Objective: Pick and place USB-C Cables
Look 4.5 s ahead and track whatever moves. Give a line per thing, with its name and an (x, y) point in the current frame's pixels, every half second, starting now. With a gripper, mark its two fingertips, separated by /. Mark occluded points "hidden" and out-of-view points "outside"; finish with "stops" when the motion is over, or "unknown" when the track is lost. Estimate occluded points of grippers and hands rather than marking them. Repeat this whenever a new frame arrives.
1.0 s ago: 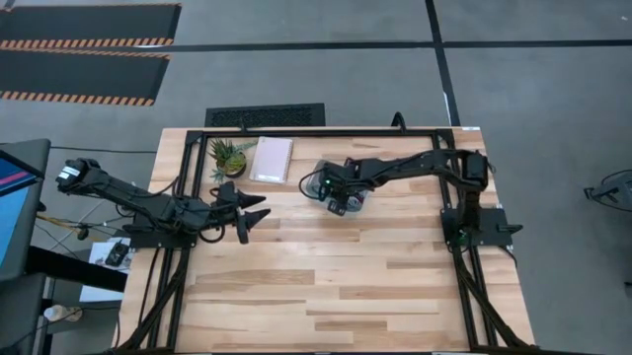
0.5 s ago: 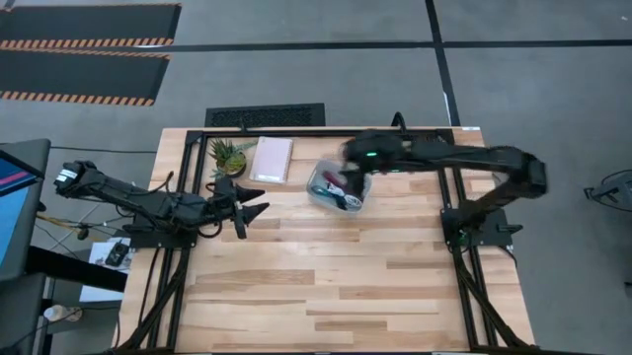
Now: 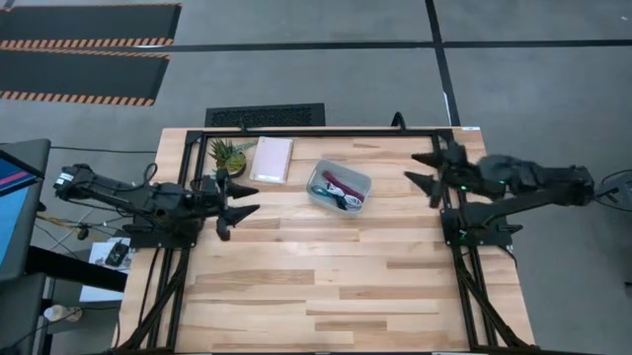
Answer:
robot's left gripper: (260, 191)/(261, 205) (251, 200)/(250, 214) (249, 209)/(248, 221) (247, 214)/(244, 227) (247, 209)/(245, 222) stops
robot's right gripper: (402, 174)/(409, 157) (404, 191)/(408, 177) (401, 194)/(405, 180) (399, 187)/(407, 176) stops

